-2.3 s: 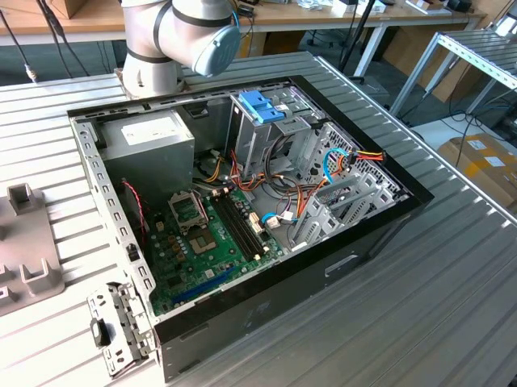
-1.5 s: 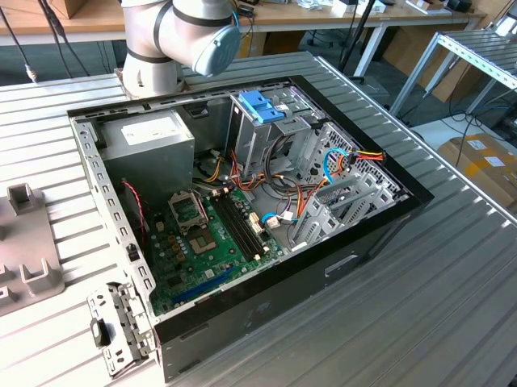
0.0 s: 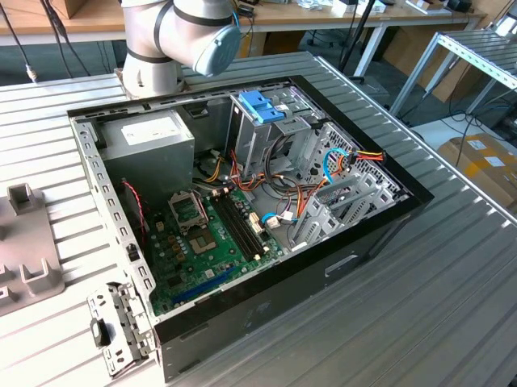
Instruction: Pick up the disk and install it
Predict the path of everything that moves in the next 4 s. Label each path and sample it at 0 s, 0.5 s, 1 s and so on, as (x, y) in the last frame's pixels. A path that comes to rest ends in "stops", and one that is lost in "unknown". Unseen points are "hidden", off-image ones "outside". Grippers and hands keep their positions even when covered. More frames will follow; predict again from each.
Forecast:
hard disk in blue caddy: hidden hidden hidden hidden hidden (1, 85) (2, 82) (3, 77) (4, 73)

